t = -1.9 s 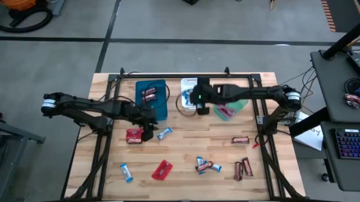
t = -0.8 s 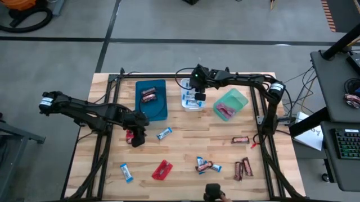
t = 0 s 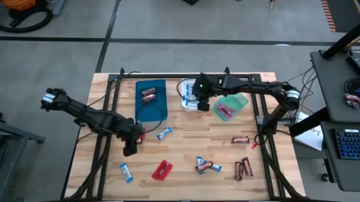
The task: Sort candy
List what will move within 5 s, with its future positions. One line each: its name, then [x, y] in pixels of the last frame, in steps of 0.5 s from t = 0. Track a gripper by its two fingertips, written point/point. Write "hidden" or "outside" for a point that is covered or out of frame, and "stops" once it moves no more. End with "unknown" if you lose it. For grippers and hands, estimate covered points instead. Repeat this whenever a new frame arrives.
brown candy bar: [134, 141] hidden hidden hidden hidden hidden hidden [151, 104] stops
robot's left gripper: [136, 140]/[137, 145] [130, 138]/[131, 145] [131, 138]/[132, 145] [133, 141]/[133, 144] [135, 144]/[135, 147] [143, 127]/[143, 130] [147, 105]/[147, 107] [147, 105]/[147, 108] [150, 104]/[150, 108] [149, 99]/[150, 104] [158, 104]/[159, 109]
robot's right gripper: [197, 97]/[197, 93] [196, 110]/[197, 106] [196, 113]/[197, 108] [197, 114]/[197, 110] [201, 117]/[201, 113] [207, 123]/[208, 119] [213, 129]/[213, 125] [215, 134]/[215, 130] stops

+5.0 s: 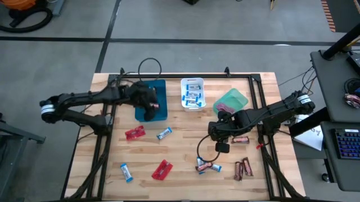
blue and white candy bar: [164, 134] [164, 134] [164, 134] [164, 134] [164, 134] [164, 134] [165, 135] [167, 135] [170, 139] stops
robot's left gripper: [158, 104]/[159, 109] [162, 113]/[163, 120] [154, 111]/[155, 117] [159, 130]/[159, 136] [162, 134]/[163, 140] [161, 133]/[163, 138] [161, 135]/[162, 137] [166, 135]/[166, 137] [166, 138]/[166, 139] [164, 136]/[164, 138] [160, 131]/[160, 133]
robot's right gripper: [216, 137]/[216, 132] [216, 137]/[216, 132] [216, 136]/[216, 131] [215, 135]/[215, 131] [216, 136]/[216, 131] [217, 137]/[217, 133] [216, 137]/[216, 133] [196, 142]/[195, 138] [187, 137]/[187, 132] [176, 140]/[176, 135] [170, 143]/[171, 135]

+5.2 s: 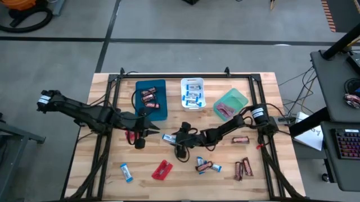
blue and white candy bar: [170, 139] [170, 139] [171, 139] [177, 124] [189, 99] [196, 96] stops
robot's left gripper: [160, 130]/[159, 132] [161, 132]/[161, 134] [161, 132]/[161, 134] [160, 129]/[160, 131] [155, 124]/[155, 126] [151, 121]/[151, 123] [143, 125]/[143, 127] [145, 125]/[145, 127] [150, 130]/[150, 131] [141, 140]/[142, 142] [133, 134]/[135, 140]
robot's right gripper: [170, 143]/[172, 134] [171, 143]/[173, 137] [171, 143]/[172, 139] [177, 132]/[177, 128] [192, 96]/[193, 93] [195, 91]/[196, 88] [193, 89]/[194, 85] [198, 94]/[200, 90] [207, 123]/[207, 119] [214, 143]/[214, 138] [213, 144]/[214, 138]

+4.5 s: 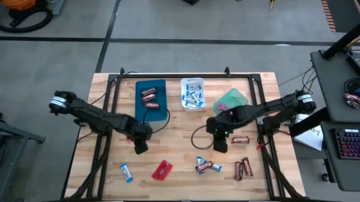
red candy packet: [135, 133] hidden hidden [156, 141] [156, 141] [156, 142] [155, 142] [155, 142] [155, 143] [160, 140] [165, 138]
robot's left gripper: [141, 140]/[142, 142] [133, 134]/[135, 140] [133, 135]/[134, 138] [146, 141]/[146, 141] [155, 140]/[155, 140] [150, 137]/[150, 137] [147, 133]/[147, 133] stops
robot's right gripper: [214, 143]/[214, 138] [213, 144]/[214, 138] [213, 144]/[213, 138] [200, 143]/[199, 137] [181, 142]/[180, 136] [165, 145]/[164, 137] [158, 148]/[158, 137] [157, 145]/[158, 134] [159, 146]/[159, 136] [160, 143]/[160, 140] [161, 142]/[161, 142]

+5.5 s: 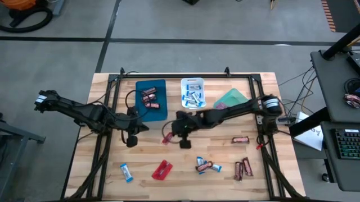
red candy packet: [170, 136] [201, 104] [228, 95] [231, 98] hidden hidden hidden hidden hidden hidden hidden
robot's left gripper: [149, 129]/[149, 129] [150, 128]/[150, 128] [151, 124]/[151, 124] [152, 124]/[152, 124] [152, 124]/[152, 124] [151, 130]/[151, 130] [142, 156]/[142, 156] [127, 168]/[127, 168] [123, 168]/[126, 168] [125, 173]/[129, 174] [123, 175]/[128, 176]
robot's right gripper: [173, 133]/[173, 133] [205, 102]/[205, 102] [232, 99]/[232, 99] [234, 101]/[234, 101] [231, 104]/[236, 103] [223, 103]/[228, 101] [220, 107]/[225, 103] [220, 109]/[224, 104] stops

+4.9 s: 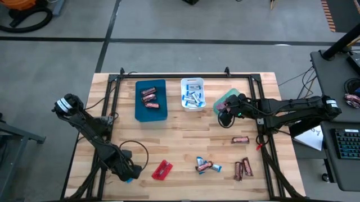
blue and white candy bar: [127, 173] [127, 173] hidden hidden hidden [177, 123] [177, 119] [176, 113] [175, 111] [178, 106] [181, 100]
robot's left gripper: [124, 175]/[128, 176] [124, 172]/[131, 174] [124, 171]/[130, 173] [132, 170]/[133, 170] [155, 149]/[155, 150] [177, 126]/[177, 127] [180, 119]/[180, 120] [176, 110]/[177, 111] [176, 109]/[176, 109] [175, 107]/[177, 111] [170, 105]/[174, 112]
robot's right gripper: [220, 110]/[224, 105] [220, 110]/[224, 105] [220, 110]/[224, 105] [219, 110]/[224, 105] [209, 116]/[211, 110] [193, 127]/[194, 119] [180, 123]/[181, 115] [175, 114]/[178, 107] [172, 108]/[173, 107] [173, 107]/[173, 106] [180, 92]/[181, 91]

